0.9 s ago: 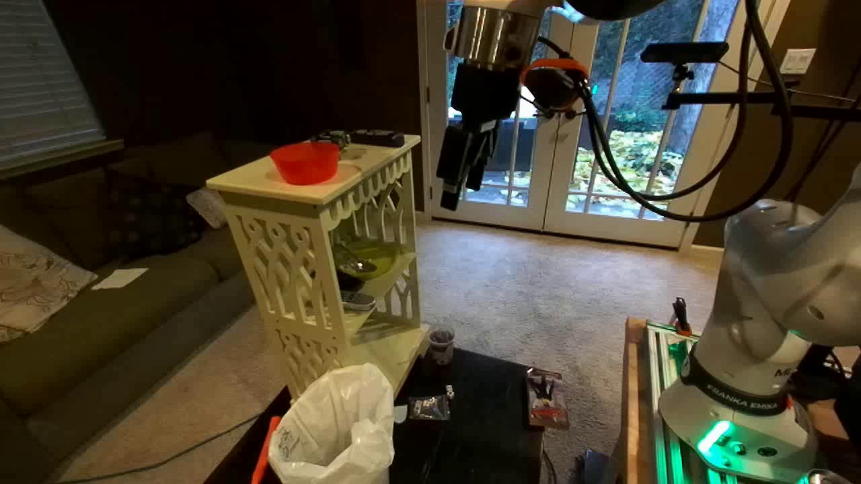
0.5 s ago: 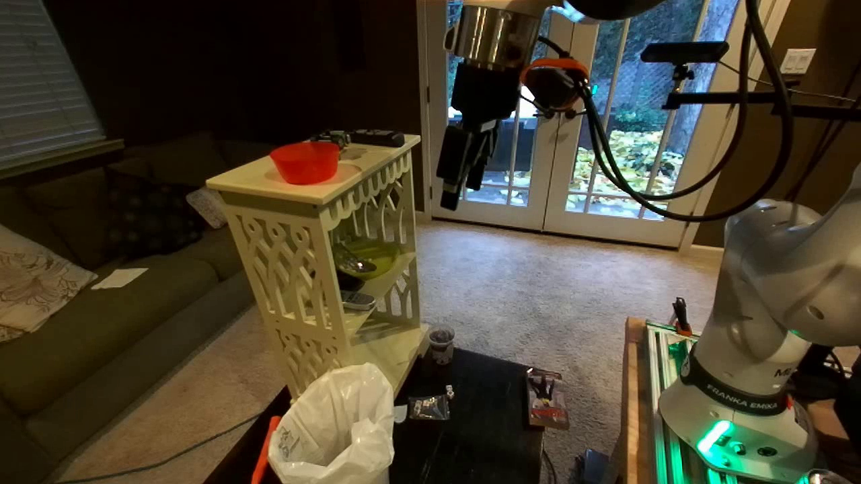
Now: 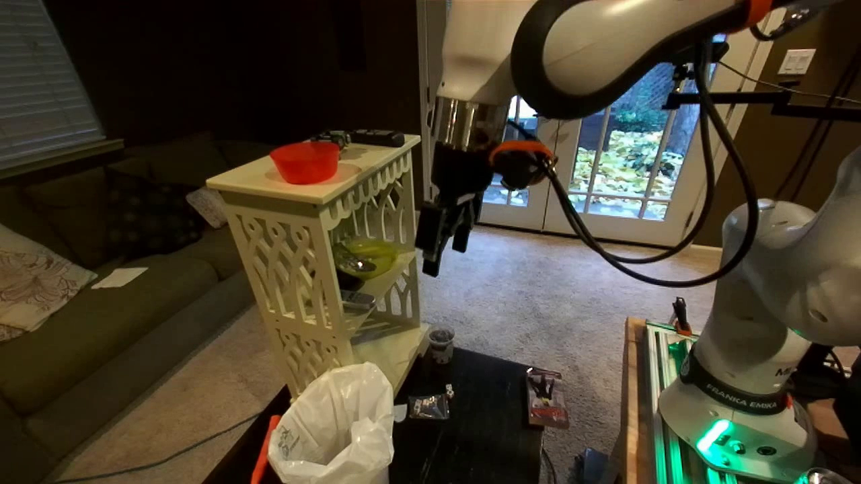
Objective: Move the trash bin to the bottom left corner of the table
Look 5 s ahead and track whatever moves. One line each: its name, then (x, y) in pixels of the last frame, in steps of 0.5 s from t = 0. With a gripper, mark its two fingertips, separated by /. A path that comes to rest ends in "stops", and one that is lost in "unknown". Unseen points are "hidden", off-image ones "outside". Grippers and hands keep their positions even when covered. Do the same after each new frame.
trash bin with white liner: (335, 434) (335, 434) (335, 434) (335, 434) (335, 434) (335, 434) (334, 435) (328, 438) (335, 436) (374, 423) (390, 443)
gripper: (457, 248)/(431, 270) (460, 309)/(430, 336) (444, 336)/(400, 356) (441, 371)/(397, 385) (436, 372)/(391, 382) (413, 417)/(368, 420) (395, 431)/(367, 432) (382, 430)/(376, 430) (379, 424)/(377, 424) (424, 402)/(422, 402) (466, 426)/(464, 426)

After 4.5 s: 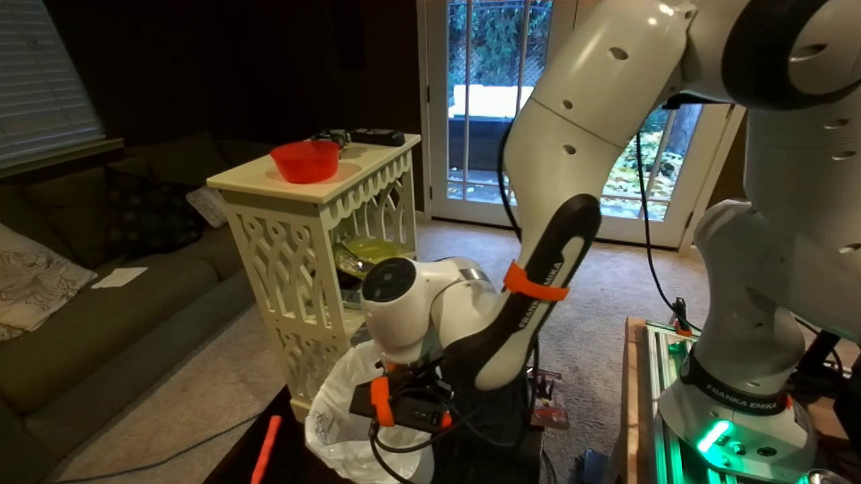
trash bin with white liner: (373, 422) (389, 442) (405, 461) (415, 476) (416, 478) (420, 480) hidden hidden hidden hidden hidden
gripper: (421, 403)/(419, 402) (464, 422)/(462, 422) (464, 483)/outside outside outside outside outside outside outside stops

